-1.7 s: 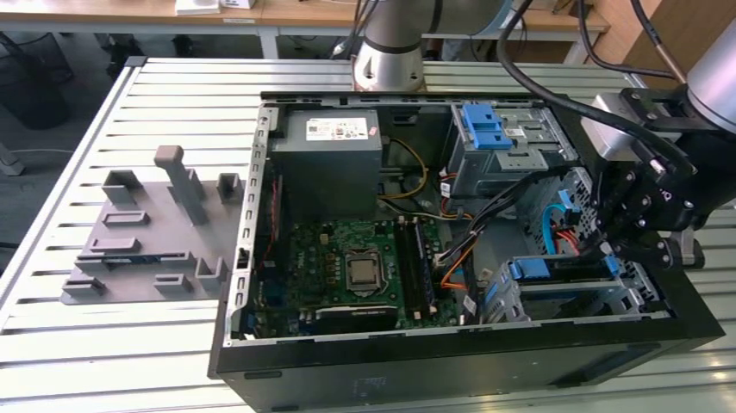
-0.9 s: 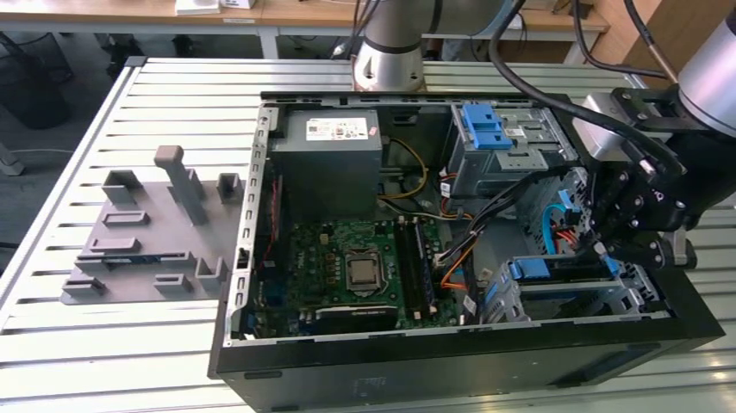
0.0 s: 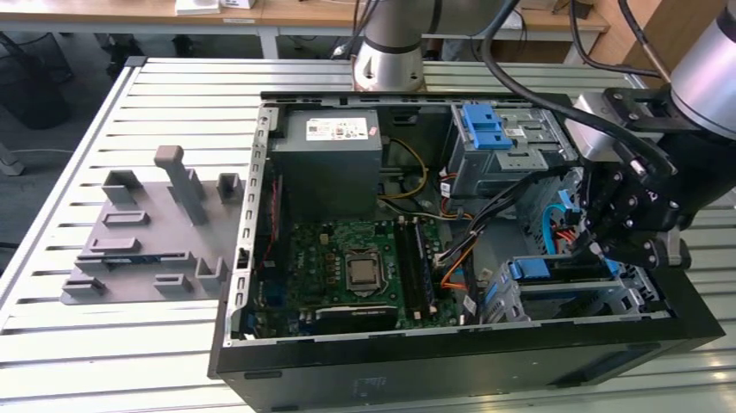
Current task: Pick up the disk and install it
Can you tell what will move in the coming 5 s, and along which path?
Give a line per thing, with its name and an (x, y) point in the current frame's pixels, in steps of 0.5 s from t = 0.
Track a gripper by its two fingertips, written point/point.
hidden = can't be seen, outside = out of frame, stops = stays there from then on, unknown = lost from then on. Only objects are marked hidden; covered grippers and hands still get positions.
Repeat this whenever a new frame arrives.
gripper: (582, 254)/(582, 254) (585, 251)/(585, 251) (587, 248)/(587, 248) (579, 248)/(579, 248) (582, 243)/(582, 243) (584, 237)/(585, 237) (580, 233)/(580, 233) (578, 228)/(578, 228) (578, 217)/(578, 218) (575, 210)/(575, 211) (574, 209)/(574, 209)

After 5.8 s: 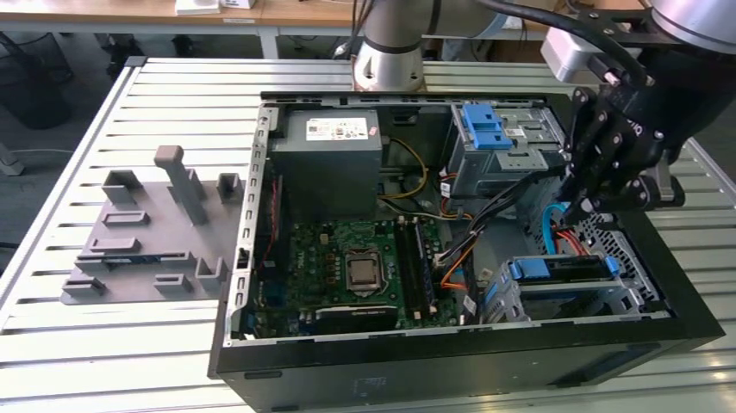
gripper: (567, 200)/(574, 217) (565, 202)/(572, 219) (564, 205)/(571, 222) (564, 210)/(570, 222) (563, 212)/(566, 217) (561, 210)/(562, 214) (561, 212)/(563, 217) (562, 220)/(564, 224) (561, 224)/(563, 229) stops

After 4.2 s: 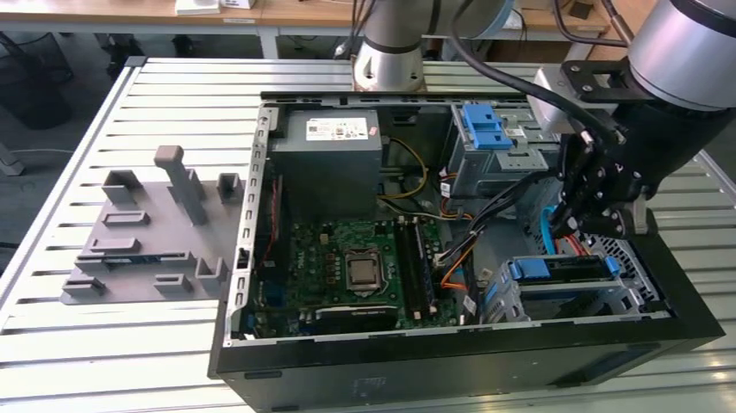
gripper: (560, 225)/(562, 230) (559, 227)/(561, 232) (559, 228)/(561, 233) (561, 234)/(563, 239) (564, 241)/(566, 246) (564, 243)/(566, 248) (565, 244)/(567, 249) (565, 247)/(567, 252) stops

